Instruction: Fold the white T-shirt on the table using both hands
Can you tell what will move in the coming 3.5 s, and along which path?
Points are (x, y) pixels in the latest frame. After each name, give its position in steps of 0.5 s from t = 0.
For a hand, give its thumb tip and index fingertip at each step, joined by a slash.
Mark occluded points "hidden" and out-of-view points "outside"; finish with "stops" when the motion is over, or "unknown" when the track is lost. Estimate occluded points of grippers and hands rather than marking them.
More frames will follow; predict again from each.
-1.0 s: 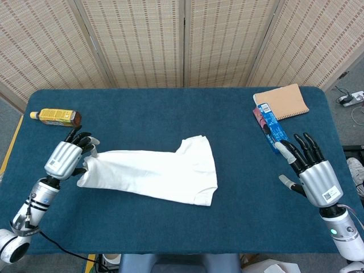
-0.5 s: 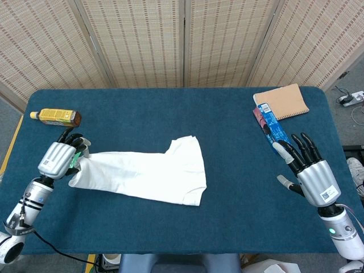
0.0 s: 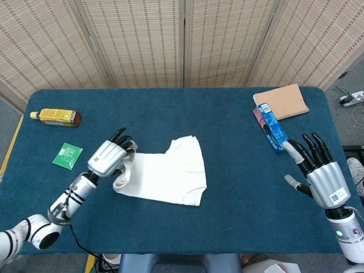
white T-shirt: (166, 173) (173, 173) (173, 173) (173, 173) (175, 173) stops
left robot hand: (122, 171)/(133, 155) (158, 176)/(167, 163) (172, 176)/(180, 164) (185, 178)/(195, 165) (195, 179)/(204, 167) (191, 178)/(207, 154) (164, 170)/(177, 140) (121, 161)/(123, 129)
right robot hand: (286, 177)/(284, 143) (289, 176)/(288, 142) (293, 176)/(293, 141) (292, 175)/(292, 140) (296, 175)/(297, 140) (298, 175)/(299, 140) (296, 175)/(295, 141) (292, 178)/(284, 147)

